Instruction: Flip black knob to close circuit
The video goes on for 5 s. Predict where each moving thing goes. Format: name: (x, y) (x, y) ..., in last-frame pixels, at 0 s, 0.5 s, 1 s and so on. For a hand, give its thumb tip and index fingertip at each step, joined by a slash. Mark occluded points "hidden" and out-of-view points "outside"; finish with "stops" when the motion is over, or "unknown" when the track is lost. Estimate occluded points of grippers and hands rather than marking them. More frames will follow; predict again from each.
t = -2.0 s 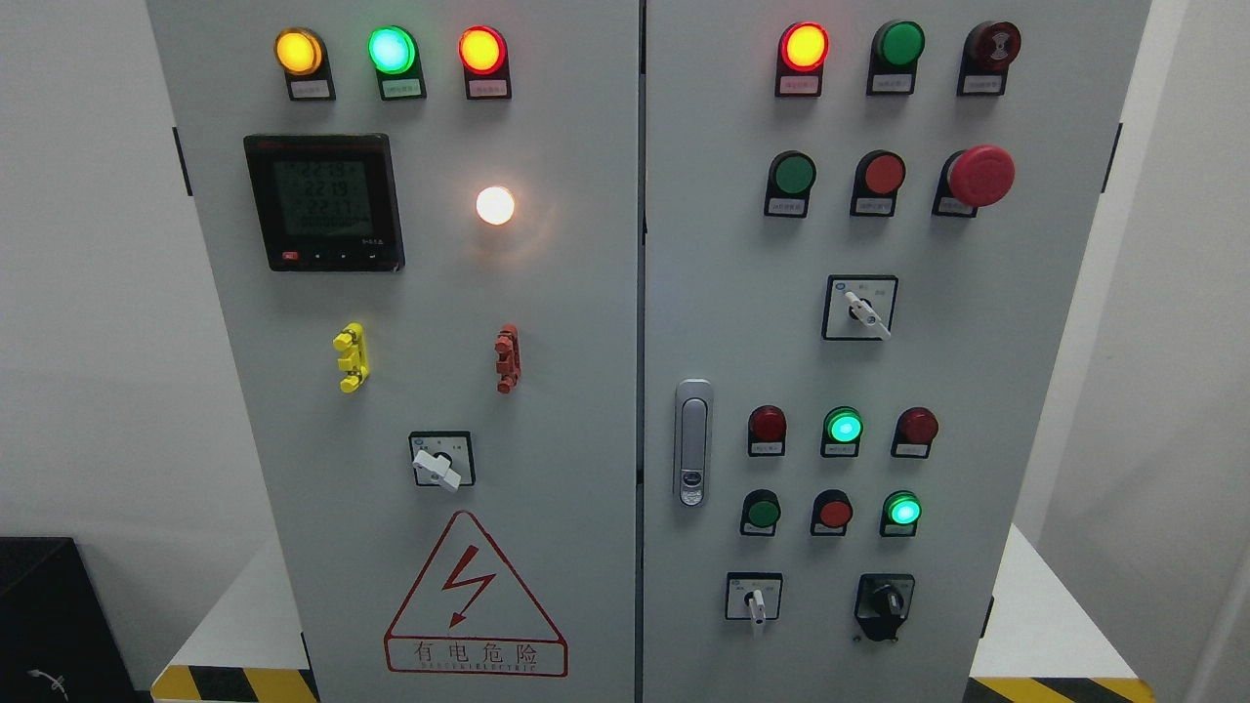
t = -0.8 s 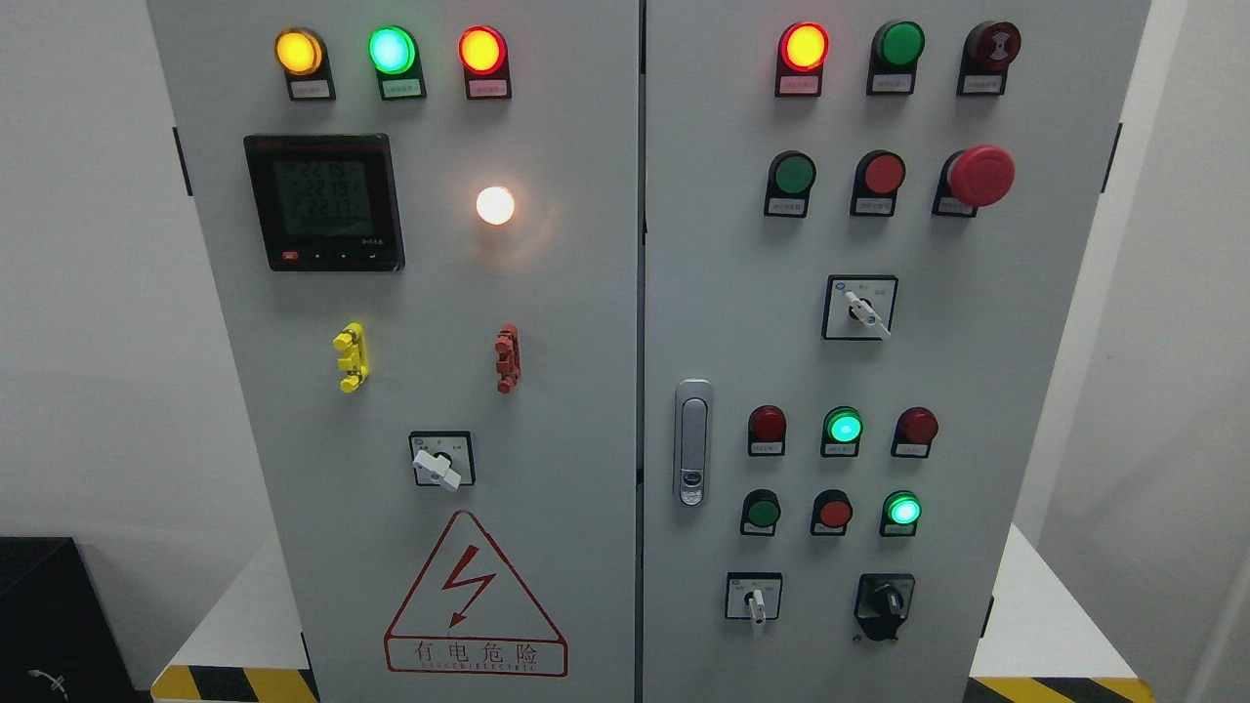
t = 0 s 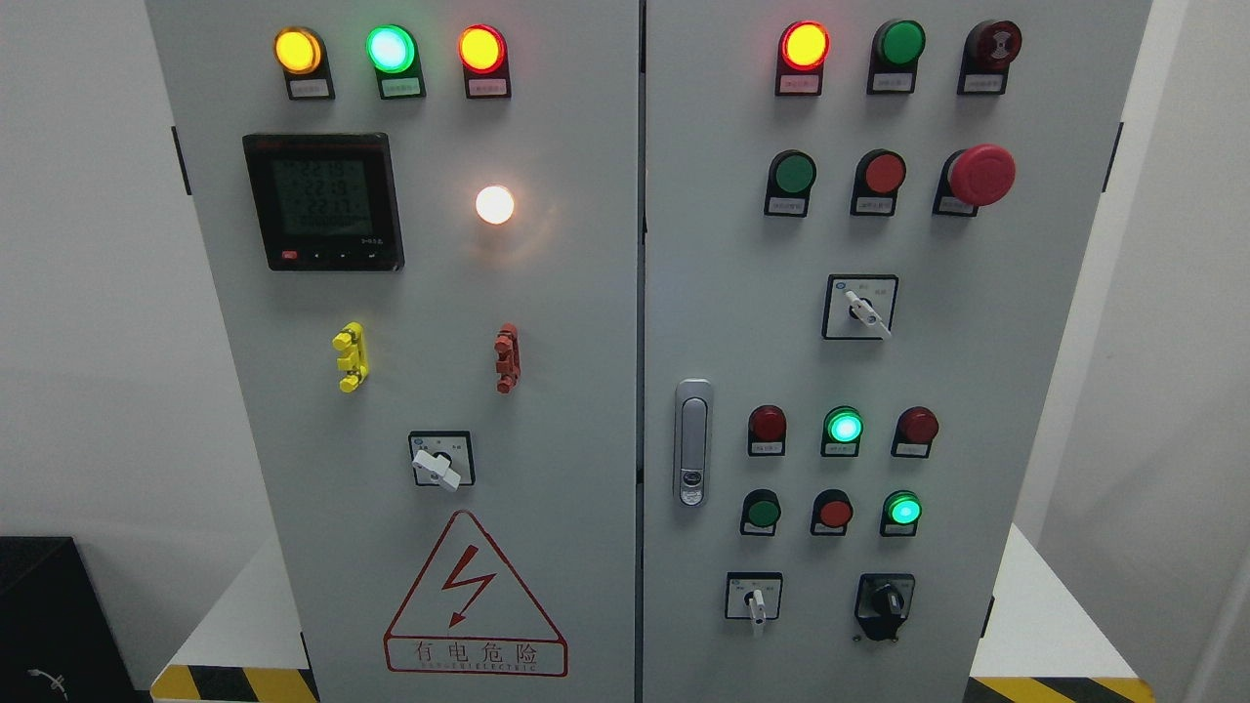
grey five-fingered robot hand: outside outside outside outside outside outside outside outside (833, 689)/(896, 697) (842, 654)/(908, 683) (853, 635)/(920, 666)

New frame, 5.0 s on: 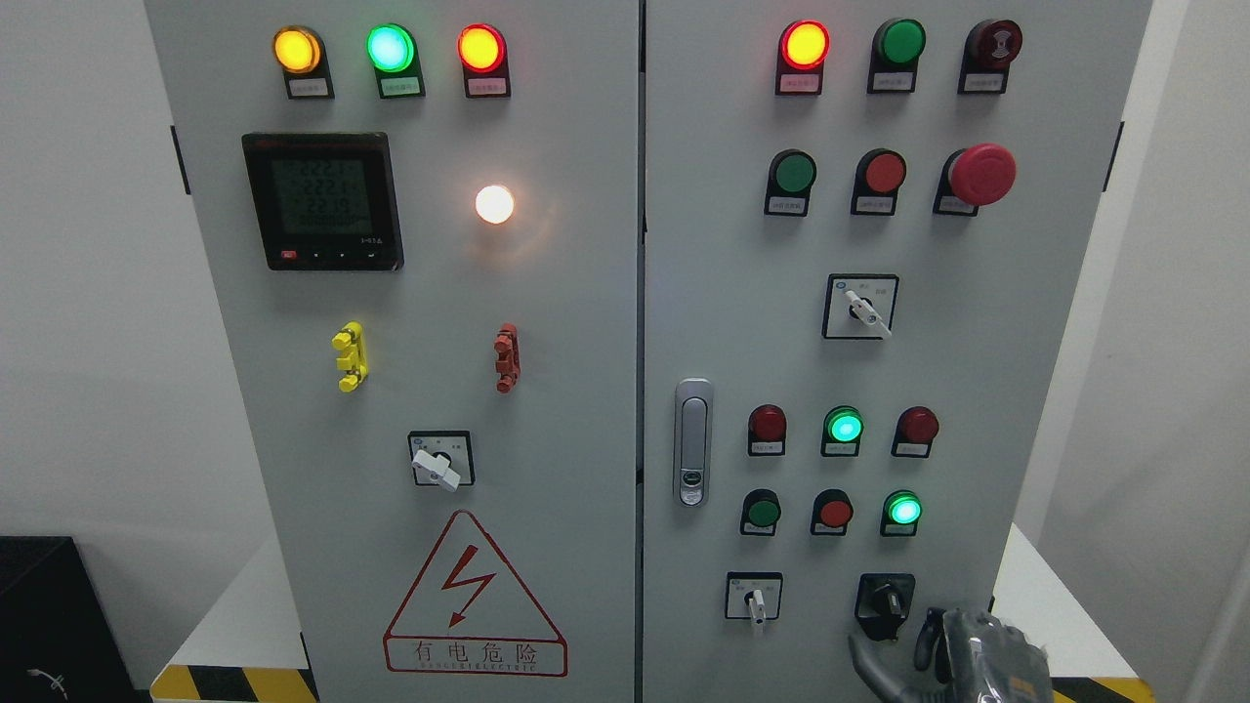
grey five-fingered robot hand: (853, 635)/(920, 666) (861, 627)/(928, 658) (865, 623)/(932, 654) (870, 621)/(937, 652) (873, 621)/(942, 651) (877, 622)/(947, 651) (881, 623)/(951, 652) (889, 625)/(959, 654) stops

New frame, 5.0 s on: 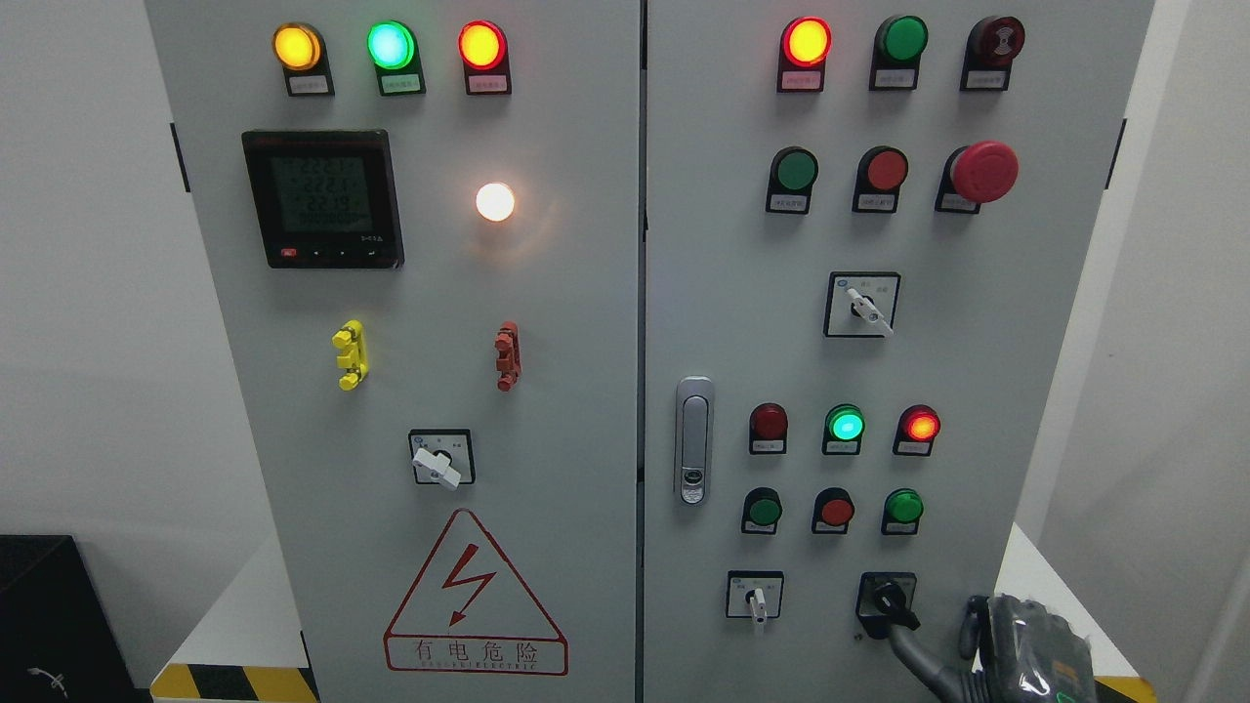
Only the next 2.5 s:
grey five-fingered robot hand: (896, 627)/(967, 654) (893, 625)/(957, 648) (881, 629)/(946, 657) (865, 637)/(931, 666) (866, 667)/(914, 680) (869, 697)/(913, 674)

